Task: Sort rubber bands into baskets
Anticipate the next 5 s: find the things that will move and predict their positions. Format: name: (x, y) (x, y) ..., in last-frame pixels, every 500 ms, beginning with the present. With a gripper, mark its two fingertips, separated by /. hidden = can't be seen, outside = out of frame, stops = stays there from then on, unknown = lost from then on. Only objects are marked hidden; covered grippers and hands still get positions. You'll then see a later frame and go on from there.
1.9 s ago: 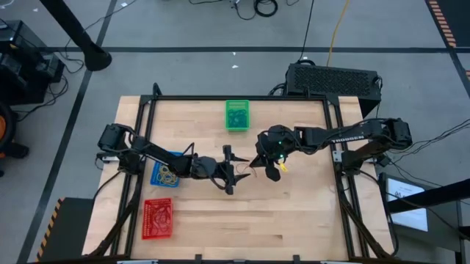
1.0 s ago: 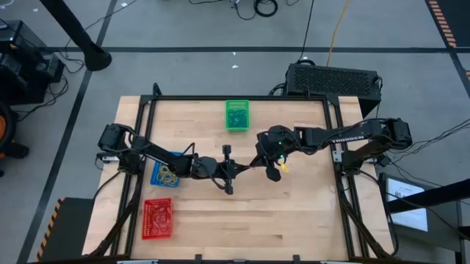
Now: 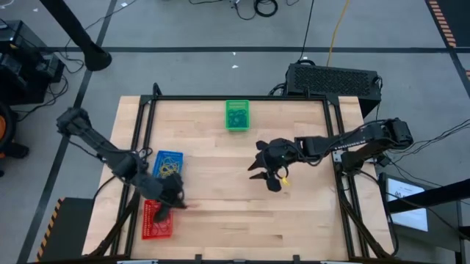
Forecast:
red rubber band: (191, 207) (178, 210) (165, 214) (160, 215) stops
robot's left gripper: (187, 208)/(187, 208) (152, 218)/(152, 218) (142, 216)/(142, 216) (145, 215)/(146, 216) (148, 211)/(150, 216) (149, 212)/(152, 219) (178, 193)/(178, 201) (216, 158)/(215, 169) (211, 138)/(211, 148) (190, 129)/(190, 139) (180, 129)/(182, 138)
robot's right gripper: (250, 177)/(248, 170) (254, 187)/(251, 180) (254, 187)/(252, 180) (254, 187)/(251, 180) (254, 187)/(252, 180) (254, 187)/(252, 180) (253, 187)/(251, 180) (253, 186)/(251, 179) (251, 162)/(249, 155) (275, 148)/(274, 141) (289, 141)/(290, 134)

